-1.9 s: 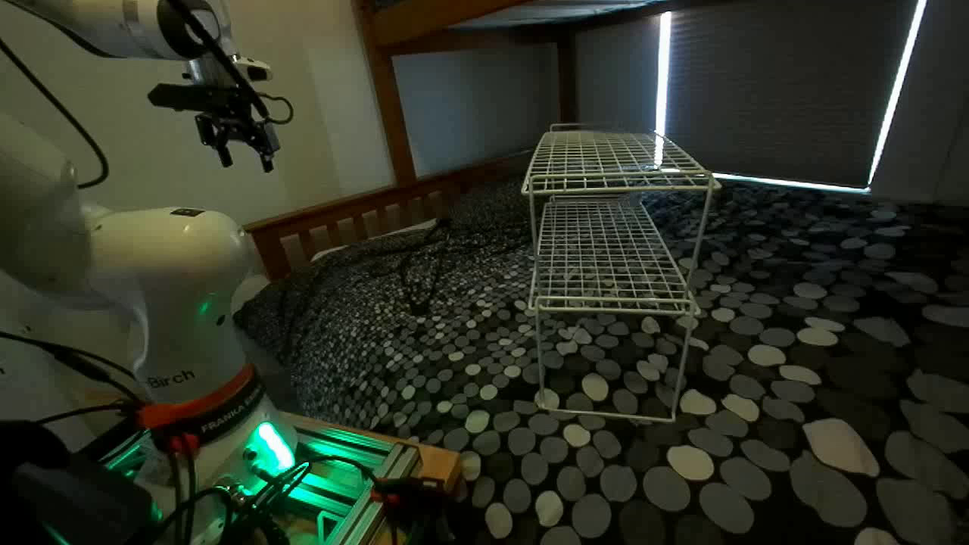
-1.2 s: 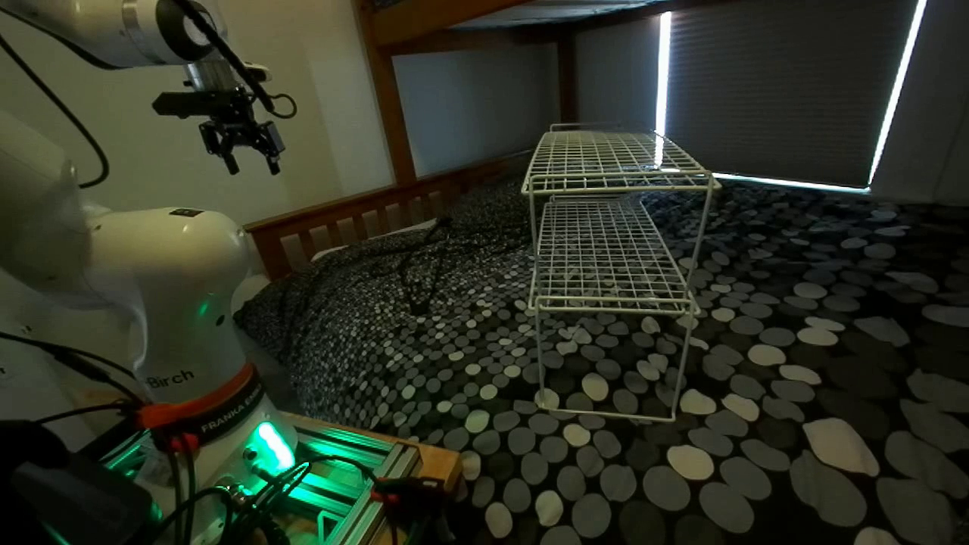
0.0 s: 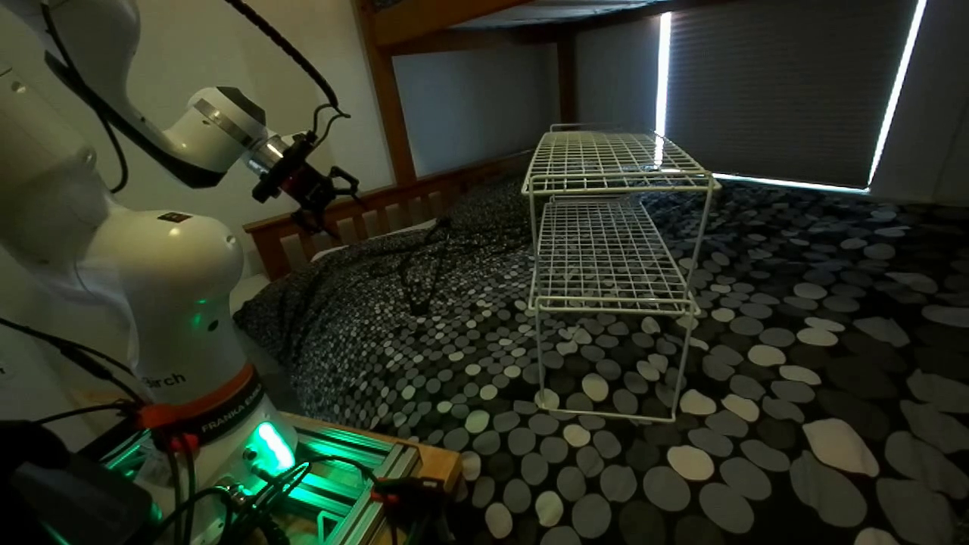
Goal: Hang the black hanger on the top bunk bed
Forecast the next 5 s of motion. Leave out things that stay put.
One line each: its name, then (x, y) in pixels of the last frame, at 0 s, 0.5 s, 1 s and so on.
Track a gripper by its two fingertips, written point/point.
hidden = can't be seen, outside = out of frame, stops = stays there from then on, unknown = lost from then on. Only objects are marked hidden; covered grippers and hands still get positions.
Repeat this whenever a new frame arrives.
gripper: (368, 207)/(342, 237) (368, 208)/(343, 238) (377, 232)/(360, 266) (393, 251)/(382, 285) (398, 260)/(386, 292) (407, 277)/(396, 310) (416, 290)/(411, 323) (417, 286)/(414, 319) (420, 282)/(419, 313) (427, 293)/(426, 308) (419, 295)/(419, 298)

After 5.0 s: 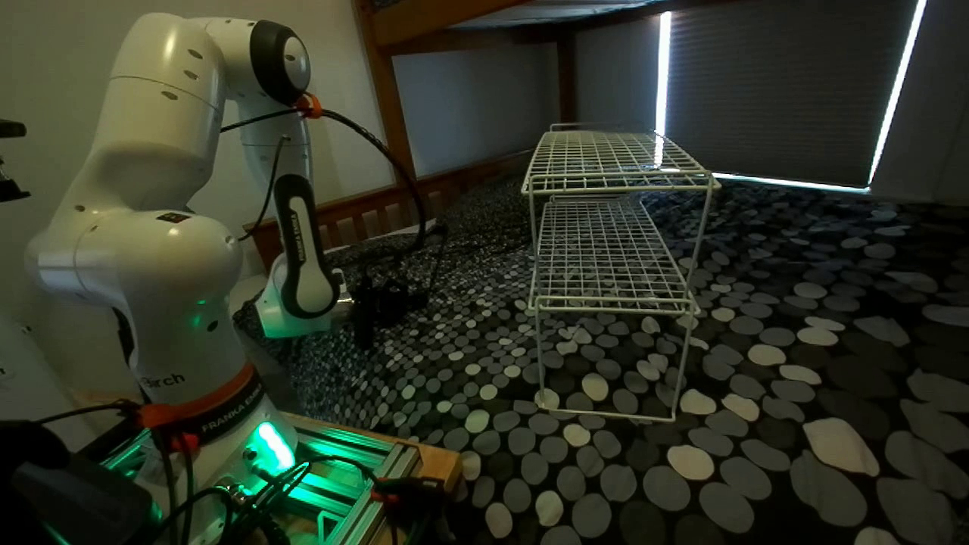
black clothes hanger: (419, 263) (402, 253) (393, 229) (385, 203) (382, 178) (397, 167) (395, 161) (409, 137) (420, 99) (411, 66) (409, 54)
gripper: (419, 295)/(419, 298) (401, 280)/(401, 283) (375, 255)/(374, 258) (361, 233)/(359, 235) (383, 205)/(381, 206) (399, 202)/(396, 203) (392, 197)/(389, 198) (399, 164)/(396, 165) (406, 117)/(402, 118) (400, 68)/(396, 69) (400, 46)/(396, 46)

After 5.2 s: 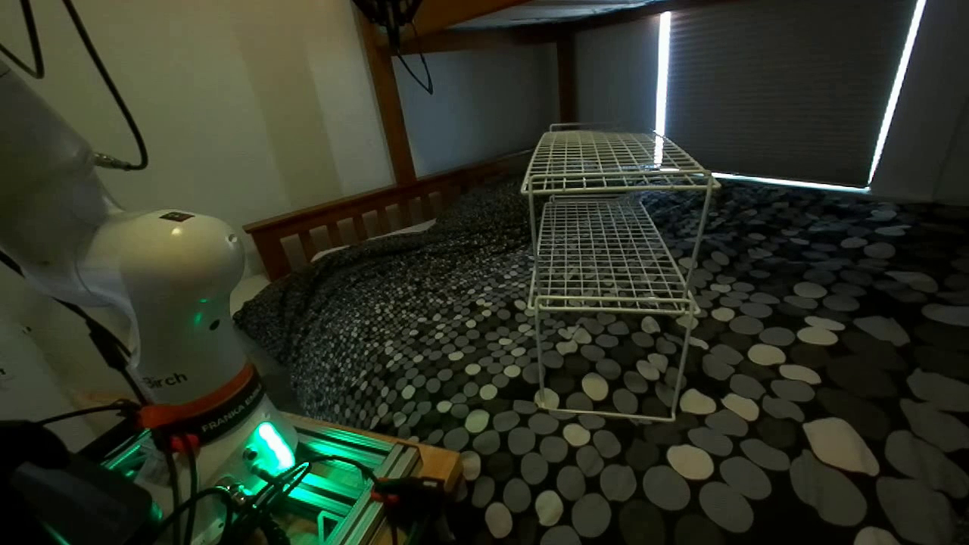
black clothes hanger: (409, 51) (409, 51) (409, 51) (395, 38) (419, 23) (439, 29) (438, 30) (441, 37) (456, 43) (463, 37) (465, 36)
gripper: (401, 47)/(397, 47) (401, 47)/(397, 47) (401, 47)/(397, 47) (385, 34)/(381, 33) (407, 22)/(403, 20) (426, 28)/(423, 26) (423, 17)/(420, 15) (422, 30)/(419, 28) (425, 47)/(414, 40) (452, 48)/(421, 33) (455, 32)/(420, 22)

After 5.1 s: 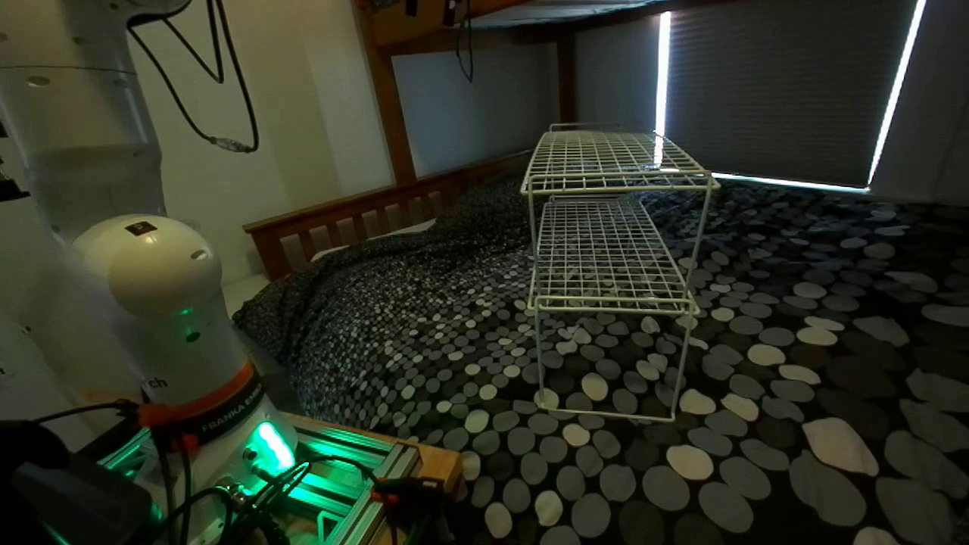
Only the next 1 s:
gripper: (447, 26)/(412, 17) outside outside

